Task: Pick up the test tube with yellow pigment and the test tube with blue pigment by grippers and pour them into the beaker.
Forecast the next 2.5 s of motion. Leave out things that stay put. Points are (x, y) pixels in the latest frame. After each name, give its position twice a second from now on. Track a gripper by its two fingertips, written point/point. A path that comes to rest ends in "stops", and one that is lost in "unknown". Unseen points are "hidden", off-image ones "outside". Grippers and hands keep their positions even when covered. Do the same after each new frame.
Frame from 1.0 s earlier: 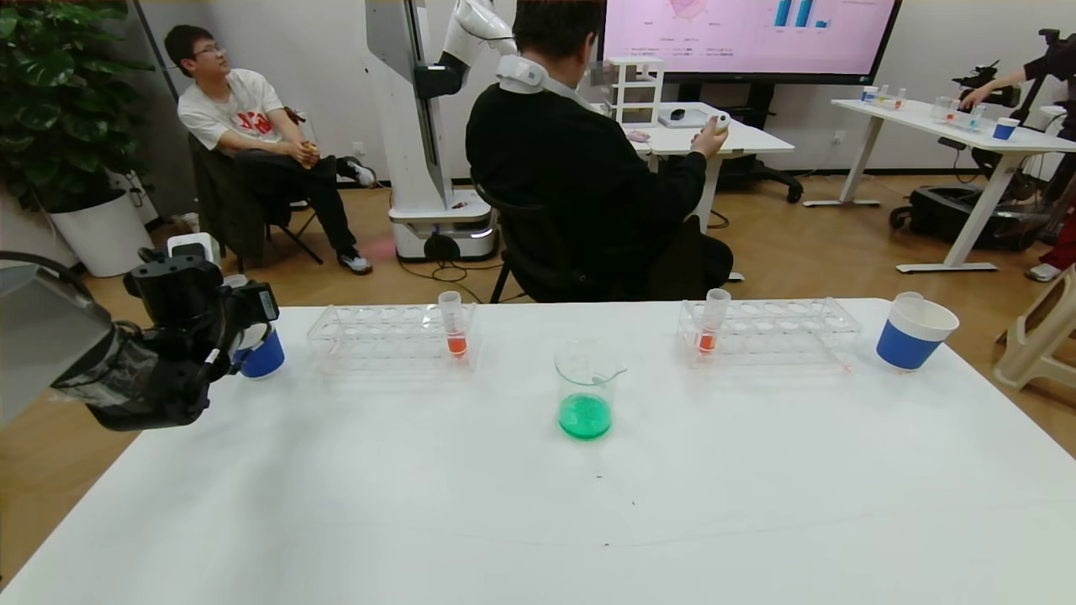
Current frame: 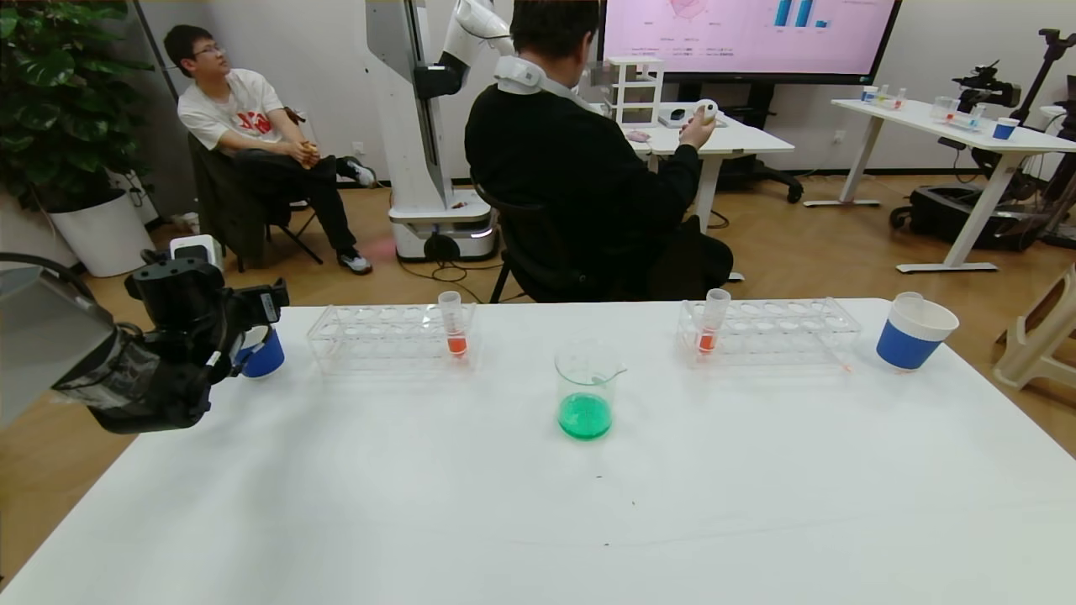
left black gripper: (198, 297)/(281, 291) (218, 242)/(300, 239) (238, 187)/(319, 187) outside outside outside

